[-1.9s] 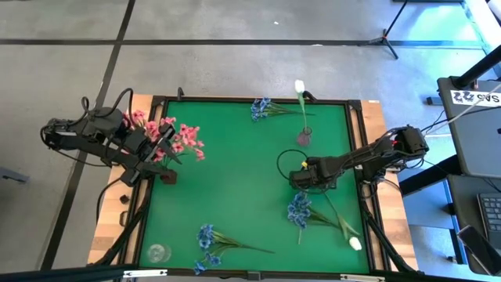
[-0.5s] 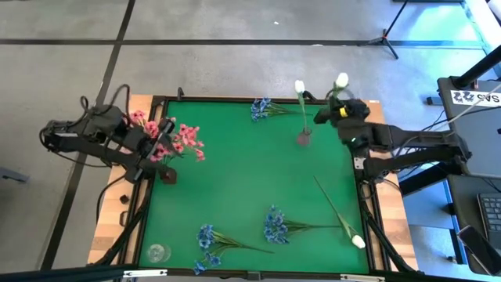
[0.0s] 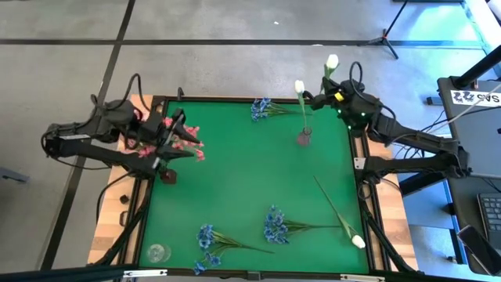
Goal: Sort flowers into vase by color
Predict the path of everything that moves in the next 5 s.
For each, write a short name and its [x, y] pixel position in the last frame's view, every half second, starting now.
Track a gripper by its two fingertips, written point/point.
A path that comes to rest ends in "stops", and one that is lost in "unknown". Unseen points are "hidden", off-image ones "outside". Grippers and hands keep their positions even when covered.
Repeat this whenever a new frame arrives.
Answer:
white tulip: [323, 87] [317, 95] [313, 101] [312, 103] [311, 105] stops
white tulip: [342, 219] [342, 219] [342, 219] [342, 219] [342, 219] [342, 219] [342, 219] [342, 215] [322, 209] [306, 206] [305, 205]
robot's left gripper: [199, 144]/[193, 155] [201, 136]/[195, 147] [196, 114]/[192, 126] [201, 111]/[198, 122] [201, 103]/[198, 113] [201, 121]/[195, 129] [190, 159]/[179, 166] [187, 168]/[176, 175] [188, 165]/[177, 173] [197, 146]/[190, 155] [200, 134]/[195, 143]
robot's right gripper: [324, 77]/[324, 77] [318, 85]/[318, 85] [313, 92]/[314, 91] [312, 105]/[320, 100] [314, 142]/[320, 138] [319, 209]/[329, 209] [335, 224]/[346, 222] [344, 221]/[345, 221] [320, 198]/[320, 196] [316, 198]/[310, 193] [309, 200]/[320, 197]

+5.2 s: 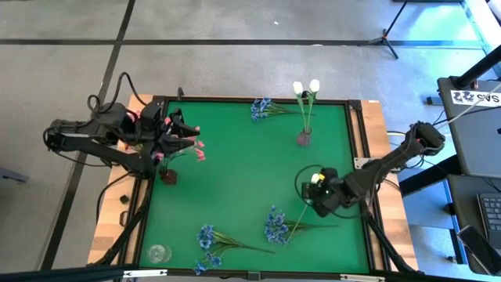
white tulip: [305, 205] [305, 204] [302, 174] [299, 145] [314, 122] [327, 107] [333, 111] [322, 111] [318, 114] [316, 116] [318, 120]
robot's right gripper: [308, 193]/[318, 194] [308, 189]/[317, 192] [306, 186]/[306, 186] [292, 145]/[292, 145] [310, 117]/[310, 117] [326, 103]/[326, 103] [335, 103]/[335, 103] [322, 100]/[323, 100] [327, 95]/[327, 95] [319, 104]/[319, 103] [317, 110]/[324, 102]

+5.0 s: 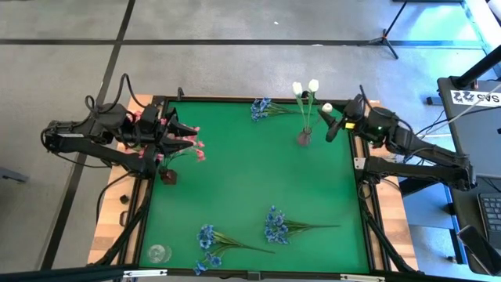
robot's left gripper: [196, 134]/[192, 143] [196, 132]/[192, 142] [196, 130]/[191, 140] [186, 115]/[181, 126] [194, 105]/[193, 115] [180, 100]/[179, 108] [179, 100]/[178, 108] [179, 104]/[178, 112] [190, 111]/[187, 120] [194, 116]/[190, 123] [212, 151]/[207, 160]
robot's right gripper: [318, 110]/[325, 101] [335, 95]/[342, 85] [334, 85]/[341, 76] [329, 84]/[337, 74] [330, 84]/[338, 74] [330, 84]/[338, 74] [331, 84]/[339, 74] [331, 84]/[339, 74] [344, 83]/[351, 73] [346, 84]/[354, 73] [342, 89]/[350, 80]

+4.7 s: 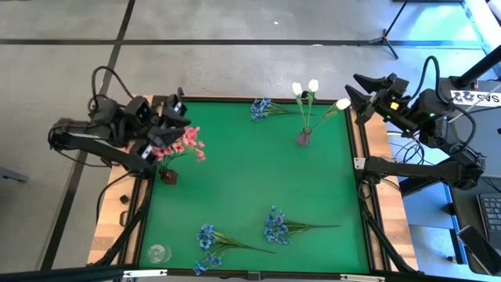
blue flower bunch: [292, 226] [292, 226] [292, 226] [292, 226] [292, 226] [292, 226] [292, 226] [279, 223] [252, 218] [247, 215] [243, 212]
robot's left gripper: [190, 123]/[184, 132] [211, 159]/[206, 168] [148, 202]/[137, 210] [150, 237]/[139, 243] [154, 228]/[145, 235] [174, 205]/[169, 212] [186, 199]/[183, 205] [185, 204]/[182, 210] [185, 208]/[181, 214] [202, 216]/[200, 224] [215, 236]/[213, 244]
robot's right gripper: [344, 86]/[352, 76] [341, 91]/[349, 81] [336, 105]/[340, 93] [338, 117]/[333, 109] [314, 163]/[303, 150] [293, 241]/[287, 223] [314, 236]/[314, 222] [297, 229]/[297, 224] [248, 212]/[248, 211] [250, 216]/[252, 200] [253, 222]/[257, 204]

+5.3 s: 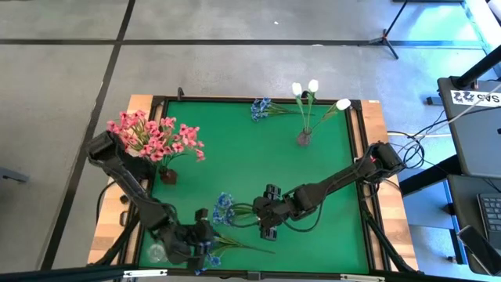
blue flower bunch: [240, 210] [241, 210] [241, 210] [240, 210] [240, 210] [240, 210] [240, 210] [240, 210] [240, 210] [235, 210] [227, 209]
blue flower bunch: [223, 247] [223, 245] [210, 242] [164, 239] [115, 241] [106, 244] [110, 245] [115, 252] [122, 259] stops
robot's left gripper: [221, 238]/[220, 249] [227, 235]/[226, 248] [218, 237]/[218, 239] [184, 234]/[184, 235] [119, 238]/[119, 239] [115, 239]/[115, 239] [113, 238]/[113, 238] [117, 232]/[120, 241] [125, 237]/[128, 247] [148, 216]/[150, 224] [186, 194]/[187, 204]
robot's right gripper: [255, 223]/[258, 206] [259, 222]/[262, 205] [266, 217]/[270, 200] [266, 214]/[270, 196] [255, 207]/[260, 189] [254, 206]/[260, 188] [255, 208]/[261, 190] [257, 211]/[261, 193] [257, 212]/[260, 193] [249, 229]/[249, 210] [240, 212]/[241, 206]

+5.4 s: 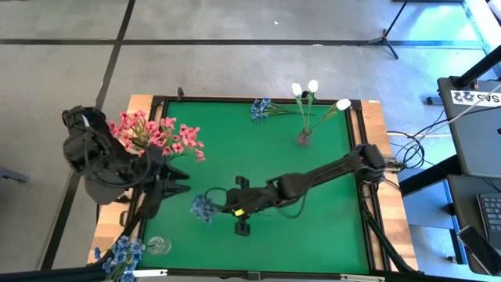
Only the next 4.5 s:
blue flower bunch: [221, 209] [222, 190] [223, 171] [222, 170] [222, 171] [220, 168] [219, 166] [220, 166] [220, 165] [225, 164]
robot's left gripper: [190, 178]/[191, 188] [200, 168]/[200, 184] [225, 173]/[225, 193] [224, 163]/[226, 181] [225, 163]/[227, 182] [223, 161]/[224, 180] [225, 157]/[226, 175] [225, 157]/[226, 175] [225, 157]/[226, 175] [231, 159]/[230, 178]
robot's right gripper: [223, 211]/[223, 210] [224, 176]/[224, 175] [223, 179]/[223, 178] [223, 184]/[223, 183] [226, 182]/[226, 180] stops

